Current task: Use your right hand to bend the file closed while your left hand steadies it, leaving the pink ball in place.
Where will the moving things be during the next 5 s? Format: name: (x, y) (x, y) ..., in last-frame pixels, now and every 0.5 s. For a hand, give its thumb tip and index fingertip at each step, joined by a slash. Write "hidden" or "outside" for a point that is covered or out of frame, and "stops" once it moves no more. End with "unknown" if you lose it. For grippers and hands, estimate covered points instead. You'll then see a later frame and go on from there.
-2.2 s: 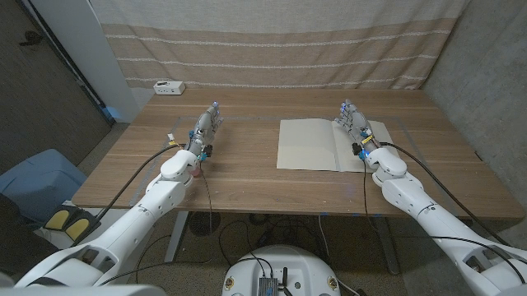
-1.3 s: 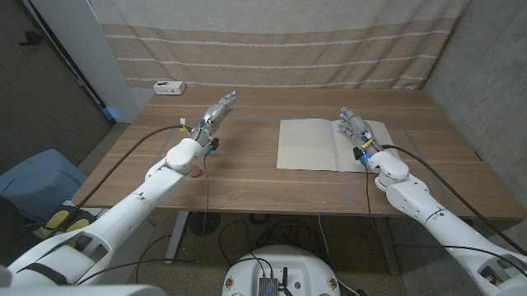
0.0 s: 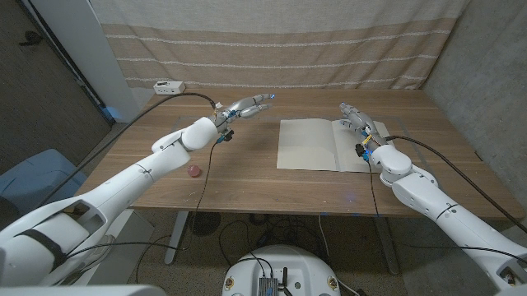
left robot hand: (271, 105)/(273, 95) (280, 114)/(285, 105) (287, 122)/(292, 113) (289, 128)/(294, 120) (290, 133)/(296, 128) (292, 137)/(298, 134) (293, 141)/(298, 138) (292, 147)/(297, 143) (292, 151)/(295, 147) stops
right robot hand: (342, 122)/(342, 104) (342, 118)/(342, 100) (343, 115)/(342, 98) (346, 113)/(344, 96) (351, 113)/(350, 99) (353, 112)/(357, 104) (356, 112)/(362, 107) (358, 113)/(365, 108) (362, 115)/(369, 110) (365, 118)/(373, 113) (368, 120)/(377, 116)

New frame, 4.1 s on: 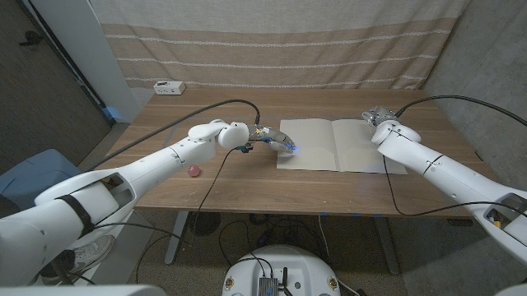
right robot hand: (363, 116)/(371, 111) (366, 118)/(374, 114) (369, 121)/(378, 117) (371, 123)/(381, 119) (373, 123)/(384, 120) stops

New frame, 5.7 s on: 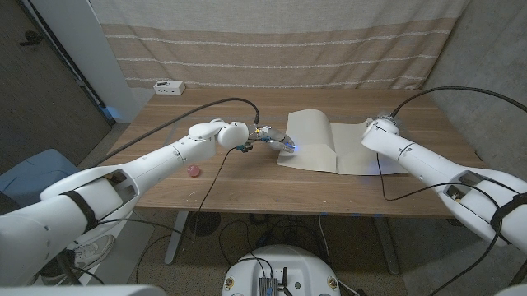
beige paper file folder: (338, 146) (341, 143) (342, 142) (340, 143) (338, 144) (338, 143) (339, 139) (336, 136) (329, 136) (321, 136) (318, 135)
right robot hand: (369, 124)/(379, 119) (371, 117)/(379, 113) (369, 114)/(376, 109) (362, 118)/(370, 109) (358, 122)/(367, 111) (359, 121)/(368, 108) (363, 115)/(373, 99) (366, 109)/(375, 90) (357, 100)/(363, 84) (343, 95)/(349, 82) (338, 96)/(343, 81)

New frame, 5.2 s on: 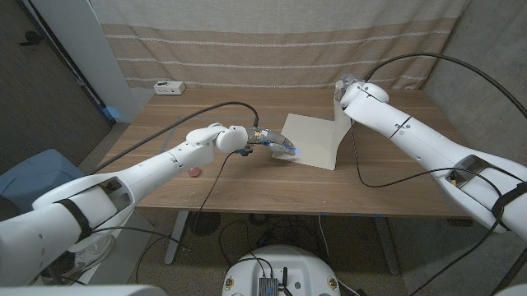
beige paper file folder: (317, 135) (315, 134) (313, 134) (312, 133) (311, 132) (310, 132) (308, 132) (305, 132) (305, 134) stops
left robot hand: (293, 155)/(296, 150) (294, 155)/(296, 150) (294, 155)/(296, 150) (294, 155)/(296, 150) (293, 155)/(296, 150) (293, 155)/(296, 150) (291, 154)/(295, 150) (289, 152)/(294, 150) (287, 142)/(290, 138) (285, 130)/(285, 123) (283, 118)/(280, 108)
right robot hand: (337, 97)/(341, 81) (332, 93)/(337, 87) (327, 89)/(333, 94) (329, 79)/(331, 93) (331, 73)/(323, 86) (334, 68)/(324, 78) (334, 65)/(320, 75) (334, 63)/(315, 73) (330, 65)/(314, 74) (327, 68)/(315, 75) (323, 72)/(316, 75)

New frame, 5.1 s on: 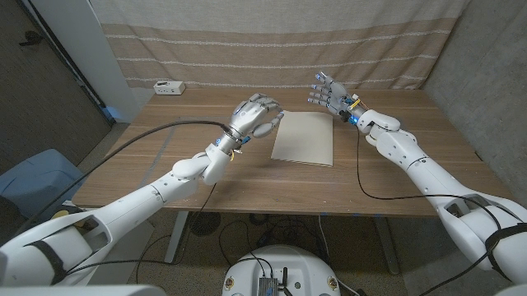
left robot hand: (282, 115)/(279, 105) (286, 124)/(287, 118) (287, 133)/(289, 131) (287, 138)/(290, 136) (288, 143)/(291, 139) (288, 146)/(291, 142) stops
right robot hand: (322, 72)/(316, 76) (320, 82)/(316, 84) (323, 90)/(319, 92) (328, 96)/(323, 99) (333, 101)/(326, 104) (336, 111)/(327, 110) (336, 120)/(326, 115) (334, 124)/(324, 120) (333, 126)/(323, 123) (333, 124)/(320, 119) (333, 123)/(319, 117)

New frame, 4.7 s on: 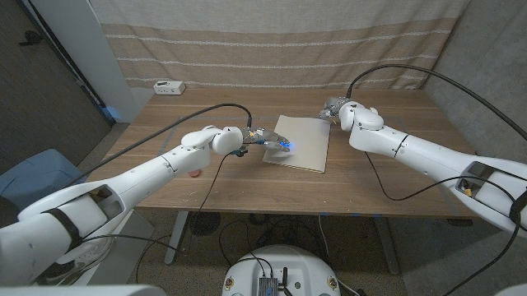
left robot hand: (289, 150)/(291, 145) (290, 150)/(291, 145) (290, 150)/(291, 145) (290, 150)/(291, 145) (290, 148)/(291, 143) (289, 142)/(291, 134) (288, 131)/(290, 121) (283, 121)/(286, 110) (277, 111)/(278, 98) (269, 102)/(267, 89) (259, 104)/(260, 85)
right robot hand: (333, 123)/(319, 116) (333, 123)/(318, 117) (332, 131)/(318, 126) (331, 137)/(319, 132) (331, 136)/(319, 132) (332, 129)/(319, 124) (332, 120)/(318, 112) (329, 112)/(317, 104) (328, 106)/(320, 93) (328, 102)/(328, 85) (329, 101)/(333, 84)

